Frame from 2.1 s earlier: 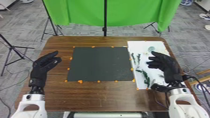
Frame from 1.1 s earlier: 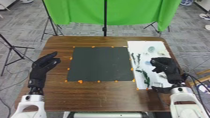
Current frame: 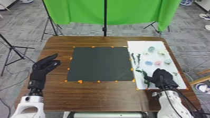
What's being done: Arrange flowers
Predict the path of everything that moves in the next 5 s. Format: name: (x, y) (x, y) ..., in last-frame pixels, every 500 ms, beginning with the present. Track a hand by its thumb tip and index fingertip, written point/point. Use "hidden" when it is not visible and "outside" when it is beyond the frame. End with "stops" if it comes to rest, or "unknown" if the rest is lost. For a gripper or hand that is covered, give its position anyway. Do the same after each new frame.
curved green leafy sprig: (144, 77) (144, 77) (144, 78) (143, 75) (134, 63) (102, 61) (84, 68) (79, 71) (79, 73) (78, 74) (78, 74)
left hand: (57, 54)/(60, 61) (58, 55)/(60, 62) (58, 55)/(61, 62) (57, 56)/(60, 63) (51, 57)/(53, 63) (45, 58)/(47, 65) (51, 61)/(53, 66) (53, 61)/(55, 67) (54, 62)/(56, 67) (55, 62)/(56, 68) (53, 62)/(55, 67)
right hand: (145, 78)/(153, 75) (143, 79)/(149, 76) (142, 80)/(146, 78) (142, 79)/(144, 77) (132, 63)/(135, 63) (100, 59)/(103, 59) (84, 67)/(87, 65) (80, 71)/(83, 68) (79, 72)/(82, 69) (80, 72)/(83, 69) (81, 66)/(86, 61)

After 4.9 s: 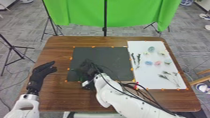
branched sprig with pale buds: (170, 78) hidden hidden hidden (170, 78) (157, 74) (136, 69) (114, 63) (103, 62) (99, 66) (97, 68)
left hand: (55, 62)/(56, 68) (45, 61)/(48, 67) (40, 62)/(44, 68) (40, 63)/(43, 69) (39, 64)/(42, 70) (39, 65)/(42, 71) (40, 65)/(42, 71) (40, 66)/(43, 71) (41, 66)/(44, 72) (43, 67)/(45, 72) (43, 67)/(46, 72)
right hand: (76, 70)/(82, 66) (101, 48)/(104, 42) (122, 46)/(124, 40) (140, 58)/(144, 54) (158, 71)/(163, 68) (153, 73)/(158, 70) (133, 67)/(138, 64) (113, 61)/(117, 59) (102, 61)/(106, 58) (98, 65)/(102, 62) (96, 67)/(100, 64)

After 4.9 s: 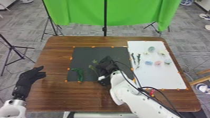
branched sprig with pale buds: (97, 68) (96, 68) (97, 68) (95, 71) (94, 72) stops
right hand: (96, 67)/(100, 64) (95, 67)/(99, 64) (95, 66)/(99, 64) (94, 66)/(99, 64) (94, 67)/(98, 65) (94, 65)/(98, 66) (93, 65)/(98, 66) (93, 65)/(98, 67) (96, 68)/(100, 69) (95, 72)/(100, 71) (102, 65)/(106, 63)

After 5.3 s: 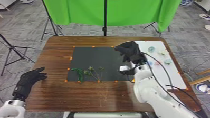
forked dark green sprig: (136, 60) (136, 60) (136, 60) (136, 60) (136, 60) (132, 59) (127, 56) (121, 59) (116, 68) (113, 70) (113, 71)
left hand: (44, 68)/(47, 73) (44, 68)/(47, 73) (45, 68)/(47, 73) (45, 68)/(47, 73) (46, 68)/(48, 73) (46, 68)/(48, 73) (46, 68)/(48, 73) (46, 68)/(48, 73) (46, 68)/(48, 74) (44, 66)/(46, 71) (41, 62)/(43, 67)
right hand: (115, 49)/(118, 47) (122, 52)/(128, 50) (129, 56)/(137, 52) (130, 58)/(136, 56) (130, 60)/(135, 58) (129, 59)/(131, 57) (124, 57)/(127, 55) (119, 60)/(122, 58) (114, 68)/(117, 66) (112, 70)/(115, 68) (111, 71)/(115, 68)

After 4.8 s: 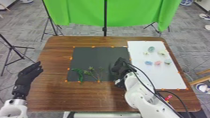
light blue flower: (149, 63) (149, 63) (149, 63) (149, 63) (149, 63) hidden hidden hidden hidden (94, 47) (67, 57)
left hand: (40, 62)/(42, 67) (41, 63)/(43, 68) (42, 63)/(44, 68) (42, 64)/(44, 69) (43, 64)/(45, 69) (44, 64)/(46, 69) (44, 64)/(46, 69) (43, 64)/(45, 69) (40, 64)/(42, 69) (35, 62)/(38, 68) (38, 60)/(42, 66)
right hand: (112, 70)/(115, 68) (111, 71)/(115, 69) (112, 73)/(116, 70) (114, 73)/(117, 69) (121, 62)/(126, 59) (139, 58)/(145, 55) (144, 61)/(148, 60) (145, 62)/(149, 61) (136, 56)/(139, 56) (93, 46)/(95, 45) (65, 56)/(67, 54)

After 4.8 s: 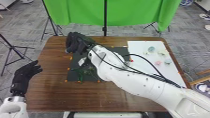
light blue flower: (68, 51) (65, 66) (68, 69) (71, 73) stops
pink flower: (158, 63) (158, 63) (158, 63) (158, 63) (158, 63) hidden (158, 63) (158, 63) (156, 60) (136, 44) (89, 39)
left hand: (37, 61)/(41, 66) (40, 60)/(43, 65) (42, 60)/(45, 65) (43, 60)/(46, 66) (41, 61)/(44, 67) (37, 64)/(40, 70) (36, 66)/(39, 71) (37, 66)/(40, 72) (37, 67)/(40, 72) (38, 66)/(41, 72) (43, 63)/(46, 69)
right hand: (66, 50)/(69, 48) (64, 66)/(64, 62) (67, 69)/(66, 65) (70, 71)/(68, 67) (72, 68)/(70, 62) (113, 40)/(117, 32) (147, 50)/(154, 45) (155, 59)/(160, 56) (155, 60)/(157, 59) (135, 45)/(138, 44) (89, 39)/(91, 37)

